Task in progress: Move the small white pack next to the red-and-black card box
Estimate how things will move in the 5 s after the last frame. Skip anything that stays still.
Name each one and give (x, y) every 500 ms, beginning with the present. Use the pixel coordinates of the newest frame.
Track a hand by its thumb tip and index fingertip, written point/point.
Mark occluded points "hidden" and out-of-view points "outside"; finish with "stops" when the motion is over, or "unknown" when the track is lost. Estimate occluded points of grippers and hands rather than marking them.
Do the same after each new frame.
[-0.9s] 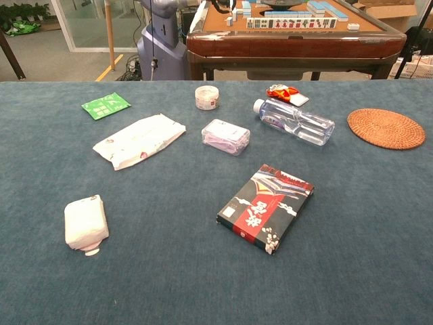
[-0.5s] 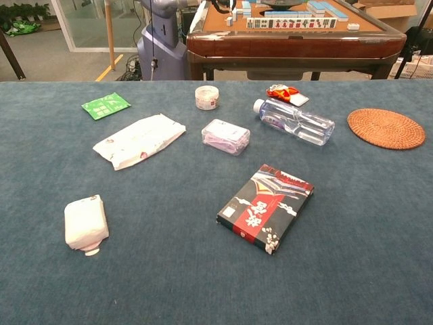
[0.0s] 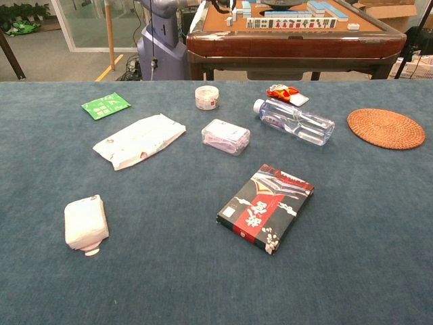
small white pack: (86, 223) (86, 223) (86, 223) (86, 223) (86, 223) (92, 221) (109, 216) (123, 211) (134, 201) (143, 192) (153, 184)
five-fingered robot hand: outside (0, 210)/(20, 126) (18, 218)/(55, 137) (37, 224)/(85, 146) (53, 228)/(99, 151) (71, 227)/(116, 153) (91, 221)/(134, 149) (108, 217)/(150, 145) (121, 207)/(160, 136) (130, 195)/(165, 126) (143, 185)/(177, 118)

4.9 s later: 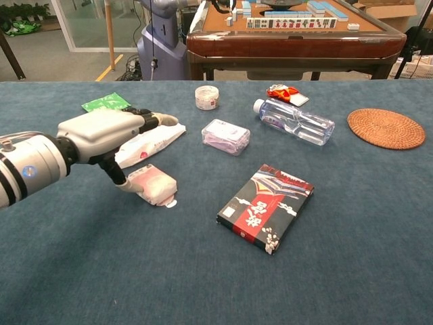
small white pack: (153, 185) (154, 183) (154, 183) (154, 183) (180, 184) (191, 188) (191, 188) (196, 186) (207, 178) stops
five-fingered robot hand: (143, 189)/(178, 122) (142, 170)/(173, 105) (135, 179)/(169, 114) (134, 181)/(168, 120) (161, 181)/(194, 119) (171, 190)/(206, 127) (169, 194)/(206, 129) (183, 192)/(216, 127) (198, 183)/(227, 119) (154, 178)/(185, 111) (20, 164)/(55, 83)

